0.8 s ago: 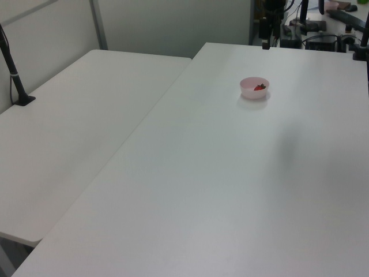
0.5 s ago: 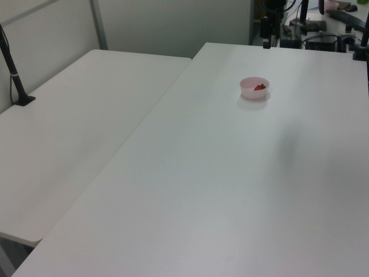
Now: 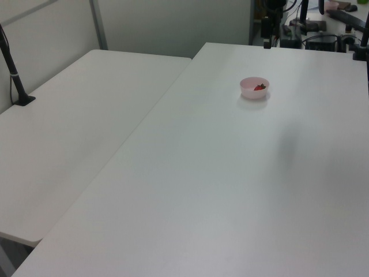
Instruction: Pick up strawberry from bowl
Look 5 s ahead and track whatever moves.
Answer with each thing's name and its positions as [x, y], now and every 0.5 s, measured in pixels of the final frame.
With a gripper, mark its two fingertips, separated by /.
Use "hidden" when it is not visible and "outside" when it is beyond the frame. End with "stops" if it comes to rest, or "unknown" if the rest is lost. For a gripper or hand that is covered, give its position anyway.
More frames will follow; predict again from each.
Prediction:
gripper: [275, 35]/[267, 48] [266, 41]/[261, 53] [257, 53]/[254, 64] [255, 61]/[256, 71] [255, 69]/[259, 76] [256, 76]/[259, 83] [258, 83]/[262, 90] [256, 85]/[260, 92] [256, 86]/[260, 93] [257, 87]/[259, 94] [254, 83]/[254, 90]

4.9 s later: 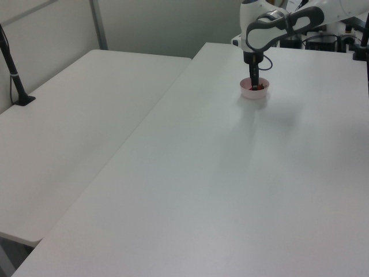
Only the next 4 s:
red strawberry: [256, 90] [256, 90] [255, 89] [255, 86] [257, 76] [273, 66] [290, 65] [297, 73] [299, 76]
gripper: [254, 84]/[255, 91] [254, 84]/[255, 91] [256, 87]/[256, 94] [257, 85]/[258, 90] [258, 73]/[258, 78] [274, 63]/[273, 68] [296, 63]/[295, 67] [293, 50]/[289, 61] [271, 39]/[263, 50]

